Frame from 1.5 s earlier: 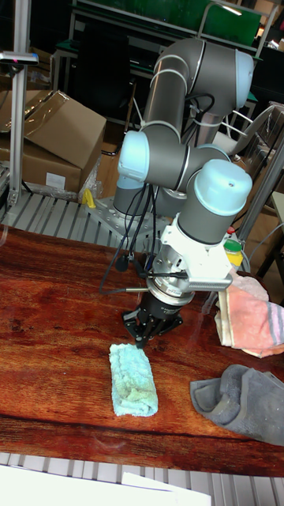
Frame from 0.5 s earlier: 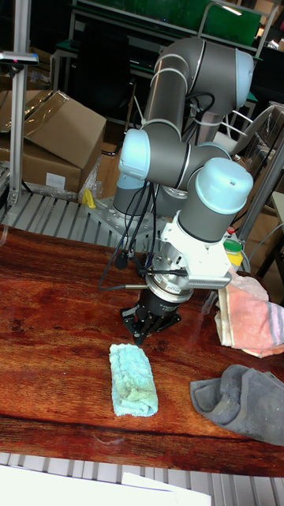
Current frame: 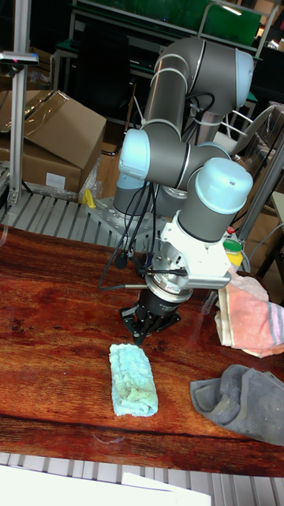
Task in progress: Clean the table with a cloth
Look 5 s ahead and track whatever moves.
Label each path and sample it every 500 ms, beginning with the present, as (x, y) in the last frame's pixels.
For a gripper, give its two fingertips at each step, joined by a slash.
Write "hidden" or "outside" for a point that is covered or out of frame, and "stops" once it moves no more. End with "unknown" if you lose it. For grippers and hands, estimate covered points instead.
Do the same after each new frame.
black two-finger gripper: (137, 344)/(139, 343) (137, 344)/(139, 343) (137, 343)/(139, 342) (137, 343)/(139, 342) (138, 339)/(141, 338) (139, 335)/(142, 334) (142, 331)/(145, 330) (145, 327)/(147, 326) (144, 327)/(146, 327) (143, 328)/(146, 327) (141, 327)/(144, 326)

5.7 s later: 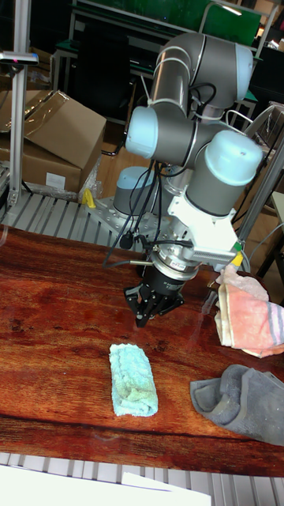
black two-finger gripper: (139, 327)/(142, 326) (148, 319)/(151, 318) (160, 309)/(163, 308) (165, 311)/(168, 310) (170, 315)/(174, 314) (176, 318)/(181, 317) (165, 320)/(176, 319) (148, 335)/(174, 332) (133, 356)/(172, 349) (126, 366)/(162, 357) (117, 376)/(153, 366)

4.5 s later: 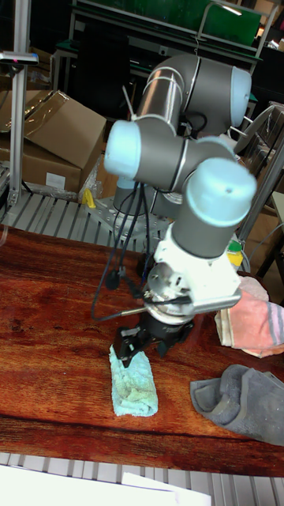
light blue folded cloth: (133, 381) (133, 381) (133, 381) (133, 382) (133, 383) (132, 381) (132, 379) (123, 355) (108, 314) (100, 299) (97, 300)
black two-finger gripper: (126, 366)/(162, 357) (117, 376)/(153, 366) (110, 385)/(145, 374) (112, 389)/(145, 378) (114, 393)/(145, 382) (121, 388)/(142, 380) (127, 383)/(139, 379) (119, 357)/(129, 354) (105, 317)/(114, 313) (97, 301)/(106, 297) (94, 302)/(102, 298)

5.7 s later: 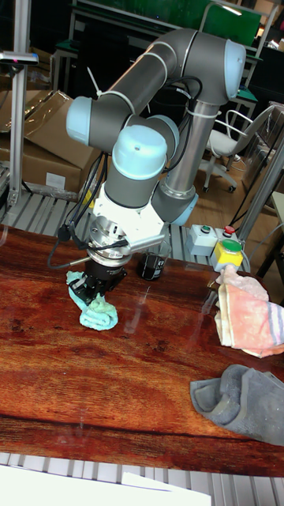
light blue folded cloth: (92, 301) (93, 301) (90, 300) (87, 298) (84, 298) (86, 298) (91, 297) (97, 297) (118, 297) (123, 297) (117, 298)
black two-finger gripper: (89, 304)/(97, 300) (89, 304)/(98, 300) (86, 302)/(95, 298) (84, 301)/(93, 297) (80, 300)/(89, 296) (83, 299)/(92, 295) (90, 298)/(99, 294) (97, 297)/(106, 293) (117, 295)/(126, 292) (121, 296)/(130, 293) (115, 298)/(124, 295)

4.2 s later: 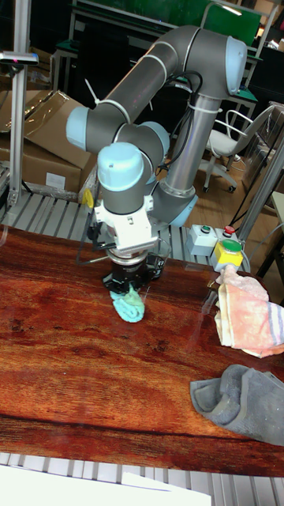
light blue folded cloth: (126, 297) (120, 298) (115, 299) (106, 300) (94, 301) (87, 299) (101, 289) (114, 286) (127, 283) (127, 284) (121, 286)
black two-finger gripper: (125, 295)/(134, 292) (119, 297)/(128, 294) (113, 299)/(122, 295) (104, 300)/(113, 296) (93, 300)/(102, 296) (87, 298)/(95, 294) (100, 287)/(109, 283) (112, 283)/(121, 280) (125, 280)/(134, 277) (124, 281)/(134, 279) (118, 284)/(127, 281)

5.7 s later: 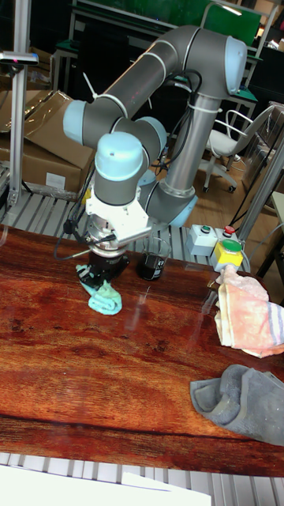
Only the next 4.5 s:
light blue folded cloth: (100, 290) (100, 301) (120, 306) (140, 311) (140, 316) (108, 321) (81, 324) (73, 322) (65, 321) (90, 313)
black two-finger gripper: (98, 289)/(106, 285) (98, 301)/(106, 296) (118, 305)/(127, 301) (139, 310)/(148, 307) (138, 315)/(147, 312) (107, 320)/(115, 316) (80, 323)/(88, 319) (74, 322)/(81, 318) (67, 321)/(75, 317) (92, 312)/(101, 308)

